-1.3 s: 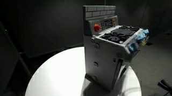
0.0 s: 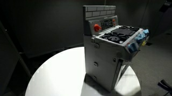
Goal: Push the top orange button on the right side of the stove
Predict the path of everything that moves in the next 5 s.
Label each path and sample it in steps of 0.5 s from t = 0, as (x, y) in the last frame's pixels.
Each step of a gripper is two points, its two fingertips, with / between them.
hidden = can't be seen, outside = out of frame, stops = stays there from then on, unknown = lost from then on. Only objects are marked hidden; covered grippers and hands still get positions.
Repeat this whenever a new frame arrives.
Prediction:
black robot gripper: (161, 11)/(171, 9) (145, 11)/(155, 7) (139, 15)/(149, 12) (136, 15)/(146, 12) (133, 15)/(143, 13) (128, 19)/(138, 17) (121, 20)/(131, 18) (119, 21)/(129, 19) (116, 22)/(126, 20) (114, 22)/(124, 21) (115, 21)/(124, 20)

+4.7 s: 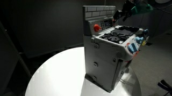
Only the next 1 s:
black robot gripper: (114, 22)/(124, 21) (116, 21)/(126, 20) (125, 22)/(135, 21)

